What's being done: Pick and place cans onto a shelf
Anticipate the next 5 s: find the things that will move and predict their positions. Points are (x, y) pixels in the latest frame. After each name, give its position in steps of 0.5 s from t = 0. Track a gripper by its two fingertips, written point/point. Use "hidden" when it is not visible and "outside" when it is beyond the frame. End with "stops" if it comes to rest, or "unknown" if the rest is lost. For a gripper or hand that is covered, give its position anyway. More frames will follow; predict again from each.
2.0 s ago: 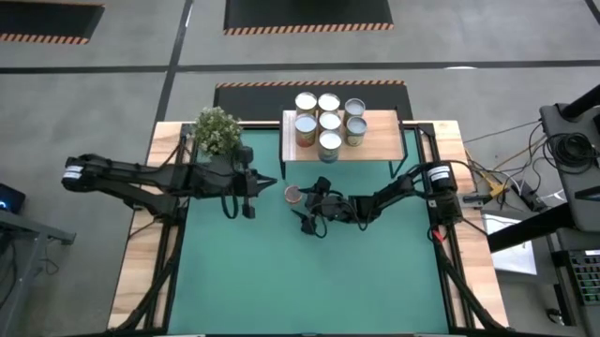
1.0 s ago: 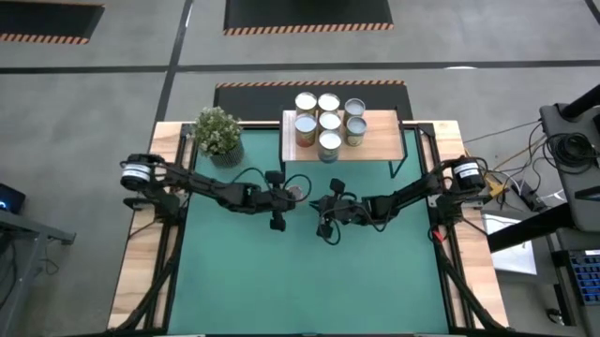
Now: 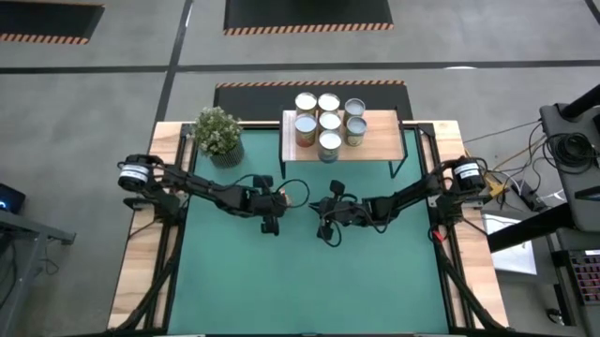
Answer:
small orange can: (284, 198) (282, 196) (281, 194) (275, 192) (259, 186) (249, 180) hidden hidden hidden (263, 185) (279, 194)
robot's left gripper: (279, 203)/(279, 203) (272, 211)/(272, 211) (289, 191)/(289, 191) (278, 193)/(278, 194) (269, 192)/(269, 192) (254, 181)/(255, 188) (252, 172)/(252, 189) (250, 173)/(249, 189) (250, 175)/(249, 183) (259, 177)/(259, 187) (283, 185)/(284, 195)

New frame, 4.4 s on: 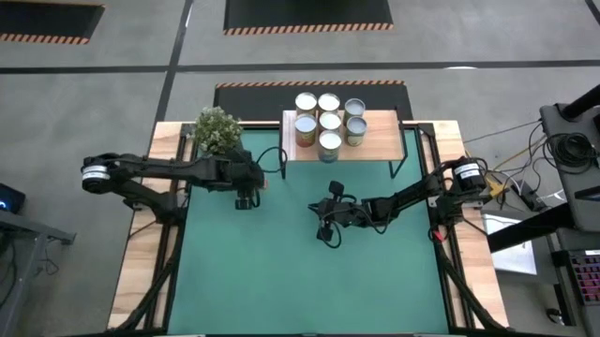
small orange can: (260, 183) (276, 192) (292, 200) (305, 207) (305, 207) (306, 210) (306, 213) (308, 214) (309, 214) (311, 214) (339, 190)
robot's left gripper: (255, 175)/(256, 185) (278, 182)/(278, 192) (293, 193)/(295, 202) (299, 200)/(300, 209) (299, 200)/(300, 209) (299, 200)/(301, 209) (300, 206)/(301, 216) (302, 206)/(304, 216) (302, 205)/(304, 215) (302, 202)/(305, 216) (297, 190)/(304, 207)
robot's right gripper: (308, 206)/(309, 206) (308, 207)/(309, 207) (321, 226)/(321, 226) (323, 218)/(323, 218) (323, 211)/(325, 203) (321, 221)/(325, 202) (321, 224)/(324, 204) (316, 226)/(318, 207) (316, 221)/(317, 210) (317, 221)/(318, 210) (343, 197)/(345, 187)

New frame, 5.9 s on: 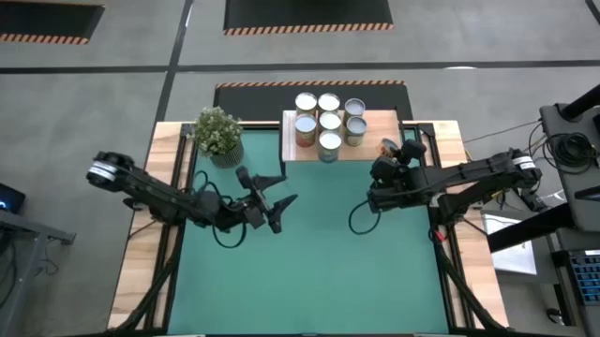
small orange can: (388, 148) (387, 147) (386, 145) (383, 145) (381, 145) (380, 144) (380, 142) (380, 140) hidden hidden (380, 139)
robot's left gripper: (287, 178)/(296, 194) (277, 169)/(289, 184) (273, 164)/(285, 178) stops
robot's right gripper: (384, 156)/(390, 149) (380, 154)/(385, 146) (381, 149)/(387, 140) (377, 152)/(384, 142) (374, 152)/(383, 142) (367, 158)/(373, 151) (380, 160)/(380, 160) (383, 149)/(383, 149) (383, 139)/(383, 139) (381, 134)/(381, 134) (384, 142)/(384, 142)

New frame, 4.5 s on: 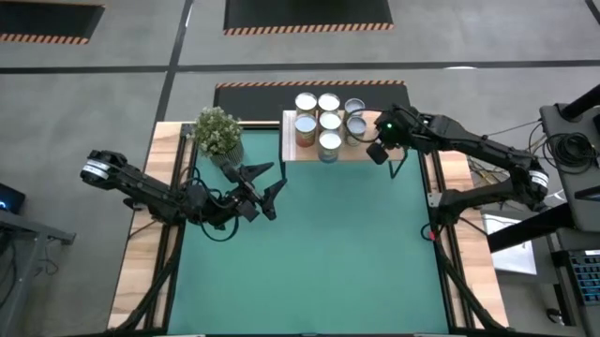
robot's right gripper: (381, 134)/(381, 134) (384, 142)/(384, 142) (381, 142)/(381, 142) (381, 136)/(381, 136) (371, 141)/(371, 141) (366, 125)/(366, 125) (355, 101)/(355, 101) (354, 108)/(354, 108) (356, 114)/(356, 114) stops

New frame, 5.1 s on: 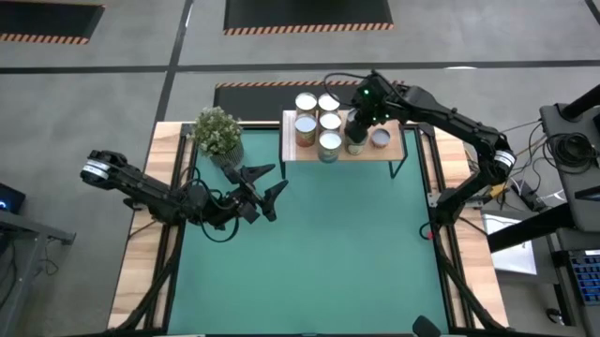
robot's left gripper: (275, 166)/(286, 180) (272, 158)/(283, 169) (286, 146)/(287, 146) (292, 114)/(292, 114) (305, 93)/(305, 93) (306, 99)/(306, 99) (306, 107)/(306, 107) (307, 107)/(307, 107) (304, 106)/(304, 106) (304, 110)/(304, 110) (303, 114)/(303, 114)
robot's right gripper: (356, 118)/(356, 118) (358, 114)/(358, 114) (361, 128)/(361, 128) (374, 133)/(374, 133) (372, 139)/(372, 139) stops

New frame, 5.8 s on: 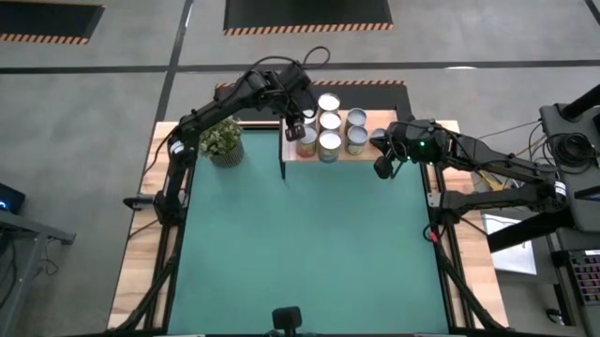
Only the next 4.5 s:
robot's left gripper: (303, 120)/(303, 120) (303, 122)/(303, 122) (302, 124)/(302, 124) (303, 122)/(303, 122) (300, 121)/(300, 121) (302, 168)/(302, 168) (297, 160)/(297, 160) (301, 158)/(301, 158) (303, 155)/(303, 155) (302, 153)/(302, 153)
robot's right gripper: (370, 141)/(370, 141) (370, 141)/(370, 141) (370, 141)/(370, 141) (370, 141)/(370, 141) (370, 142)/(370, 142) (372, 157)/(372, 157) (370, 163)/(370, 163) stops

